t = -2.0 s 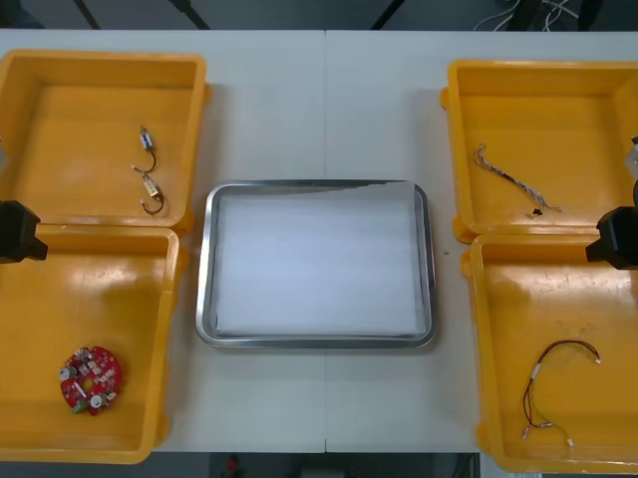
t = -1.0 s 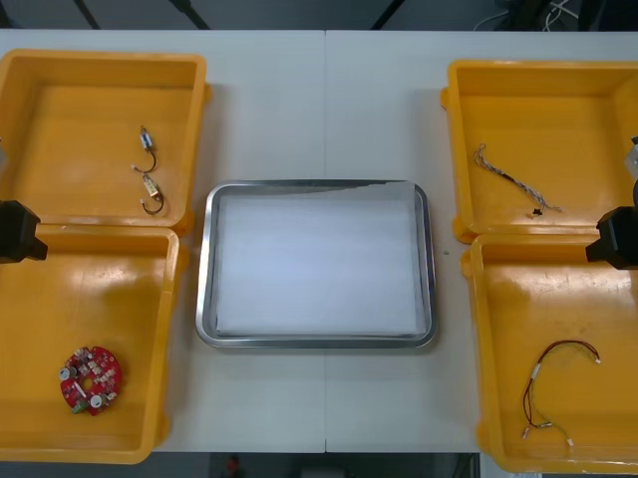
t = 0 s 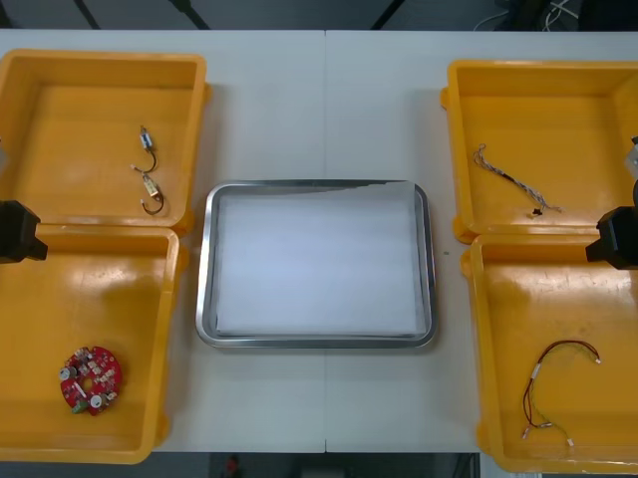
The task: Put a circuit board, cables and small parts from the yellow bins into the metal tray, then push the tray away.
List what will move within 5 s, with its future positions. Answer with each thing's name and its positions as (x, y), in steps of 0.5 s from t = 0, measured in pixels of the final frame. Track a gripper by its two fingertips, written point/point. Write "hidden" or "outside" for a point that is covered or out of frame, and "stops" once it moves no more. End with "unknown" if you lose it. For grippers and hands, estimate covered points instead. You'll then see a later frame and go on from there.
robot's left gripper: (43, 255)/(4, 258) (43, 255)/(4, 258) (43, 255)/(4, 258) (43, 255)/(4, 258) (44, 255)/(4, 258) (48, 253)/(12, 256) (1, 275)/outside (21, 311)/outside (52, 330)/(19, 319) (56, 356)/(26, 342) (63, 366)/(36, 348)
robot's right gripper: (587, 256)/(626, 256) (587, 256)/(626, 256) (587, 256)/(626, 256) (587, 256)/(626, 256) (582, 277)/(619, 278) (575, 311)/(613, 323) (575, 330)/(610, 349) (553, 342)/(586, 362) (523, 357)/(554, 376) (514, 363)/(545, 381) (516, 369)/(536, 381)

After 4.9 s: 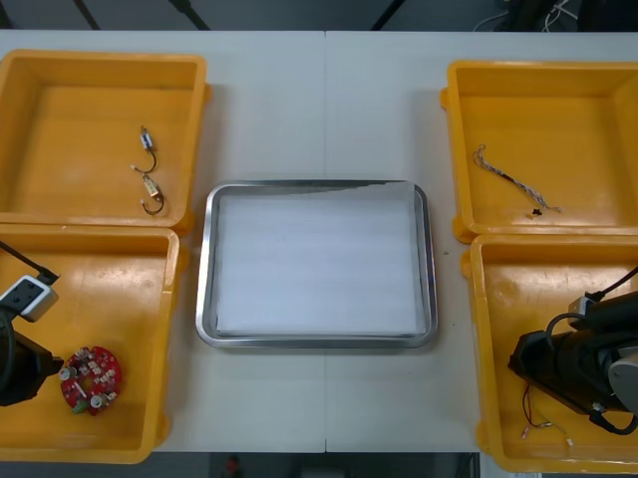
red round circuit board: (91, 380) (91, 380) (91, 380) (91, 380) (94, 380) (93, 376) (91, 374) (88, 371) (86, 366) (64, 337) (30, 292)
red, black and yellow cable: (550, 386) (546, 385) (547, 372) (568, 338) (601, 311) (589, 276) (592, 261) (593, 254) stops
robot's left gripper: (60, 362)/(31, 345) (68, 376)/(42, 358) (72, 383)/(46, 364) (75, 386)/(50, 367) (86, 386)/(61, 368) (85, 382)/(61, 363) (83, 370)/(60, 350) (80, 364)/(65, 349) (77, 359)/(70, 351) (62, 330)/(54, 323) (8, 290)/outside
robot's right gripper: (512, 365)/(541, 383) (525, 375)/(526, 376) (537, 364)/(537, 365) (561, 334)/(562, 335) (594, 316)/(595, 316) (587, 284)/(588, 284) (587, 265)/(588, 265) stops

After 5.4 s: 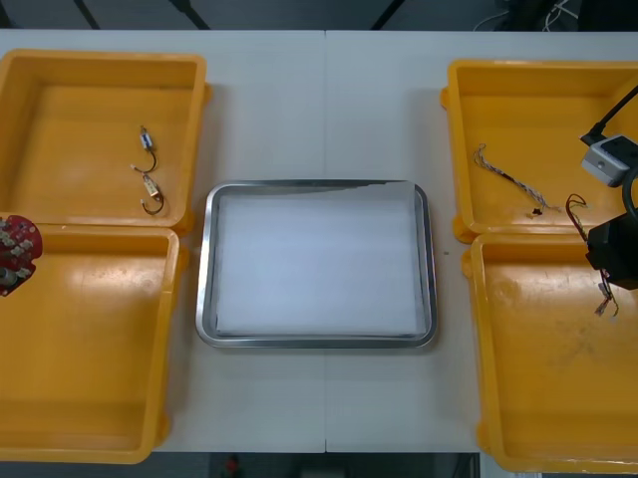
red round circuit board: (2, 256) (88, 241) (174, 245) (238, 272) (256, 295) (255, 289) stops
red, black and yellow cable: (593, 254) (593, 254) (593, 254) (593, 254) (593, 254) (593, 254) (593, 254) (592, 254) (588, 254) (569, 256) (492, 265)
robot's left gripper: outside (64, 239)/(52, 238) (156, 247)/(144, 247) (219, 277)/(208, 276) (243, 299)/(232, 298) (241, 291)/(231, 291) (252, 294)/(224, 292) (251, 287)/(216, 283) (199, 230)/(159, 229) (134, 168)/(93, 177) (84, 136)/(45, 147)
robot's right gripper: (590, 261)/(591, 261) (590, 261)/(591, 261) (591, 261)/(592, 261) (591, 261)/(592, 261) (591, 261)/(592, 260) (591, 261)/(592, 260) (591, 261)/(592, 260) (591, 261)/(592, 260) (595, 264)/(596, 264) (567, 265)/(568, 265) (485, 271)/(485, 270)

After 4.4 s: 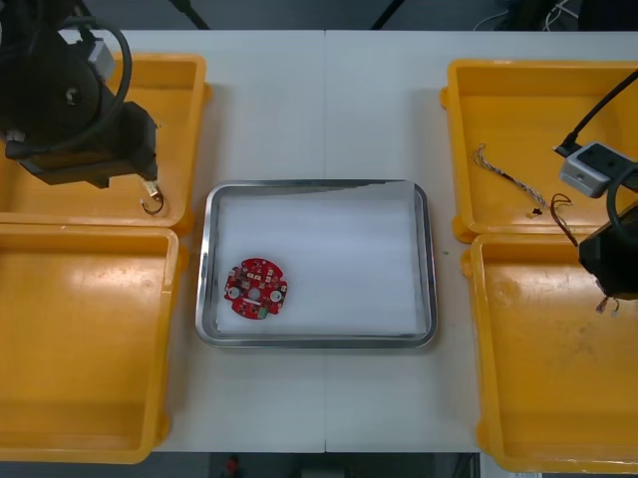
red, black and yellow cable: (584, 254) (507, 263) (431, 273) (373, 294) (352, 298) (347, 300) stops
small silver motor with wire: (147, 148) (147, 148) (147, 148) (147, 148) (147, 148) (147, 148) (147, 148) (147, 148) (145, 147) (138, 140) (131, 133)
robot's left gripper: (150, 176)/(109, 183) (90, 140)/(51, 153) (64, 122)/(28, 134) (72, 93)/(38, 106) (133, 88)/(103, 102) (151, 114)/(122, 123) (157, 130)/(129, 136) (169, 146)/(142, 152) (162, 146)/(153, 149) (161, 143)/(152, 145) (151, 137)/(141, 138)
robot's right gripper: (582, 264)/(583, 264) (500, 268)/(500, 267) (432, 285)/(431, 284) (376, 298)/(375, 297) (364, 304)/(364, 302) (367, 323)/(363, 291) (391, 284)/(393, 251) (451, 229)/(472, 206) (503, 201)/(531, 184) (552, 181)/(575, 162) (565, 166)/(585, 146)

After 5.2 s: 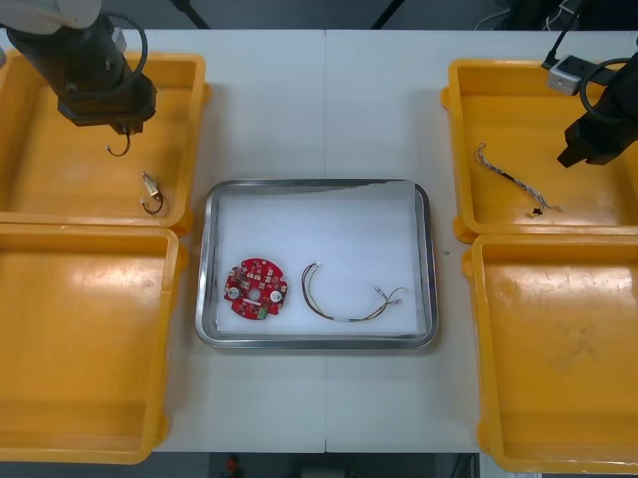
small silver motor with wire: (124, 128) (109, 119) (115, 111) (145, 128) (184, 162) (222, 195) (239, 214) (242, 223) (244, 230) hidden hidden
grey twisted cable: (512, 181) (512, 181) (512, 181) (512, 181) (514, 180) (516, 177) (533, 166) (560, 148) (581, 135) (573, 140) (566, 145)
robot's left gripper: (140, 133)/(130, 134) (127, 122)/(115, 122) (135, 119)/(124, 119) (167, 123)/(155, 122) (202, 163)/(190, 163) (246, 193)/(234, 193) (259, 214)/(248, 213) (259, 229)/(249, 227) (259, 232)/(249, 230) (262, 235)/(246, 232) (276, 235)/(246, 228)
robot's right gripper: (560, 164)/(581, 145) (519, 171)/(538, 155) (512, 177)/(531, 160) (502, 187)/(520, 169) (499, 186)/(518, 169) (508, 178)/(509, 178) (521, 163)/(521, 162) (561, 147)/(561, 147) (578, 132)/(579, 131) (571, 139)/(572, 138) (565, 146)/(565, 145)

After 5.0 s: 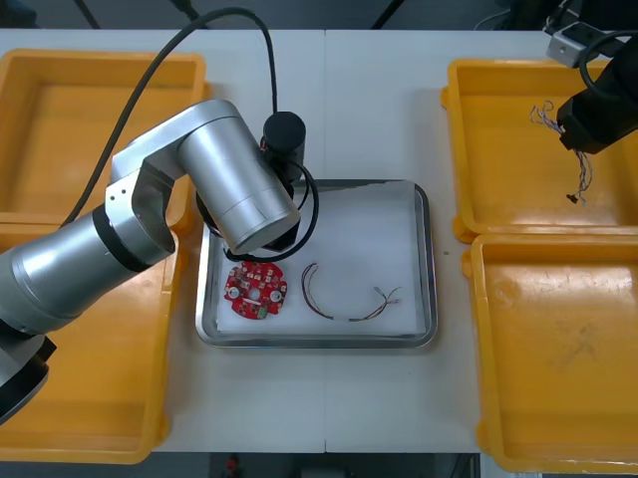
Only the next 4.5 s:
grey twisted cable: (566, 145) (561, 146) (552, 145) (489, 167) (419, 199) (380, 220) (365, 222) (360, 221) stops
robot's left gripper: (276, 235)/(246, 228) (248, 219)/(213, 210) (180, 147)/(140, 148) (128, 121)/(88, 129) (109, 101)/(74, 114) (133, 140)/(102, 152) (157, 171)/(129, 182) (161, 182)/(133, 192) (165, 190)/(136, 199) (167, 186)/(150, 192)
robot's right gripper: (565, 146)/(565, 145) (558, 147)/(559, 146) (549, 145)/(549, 145) (493, 159)/(493, 158) (409, 208)/(410, 207) (376, 222)/(376, 221) (358, 219)/(358, 219) (354, 229)/(353, 209) (360, 243)/(359, 214) (372, 225)/(388, 200)

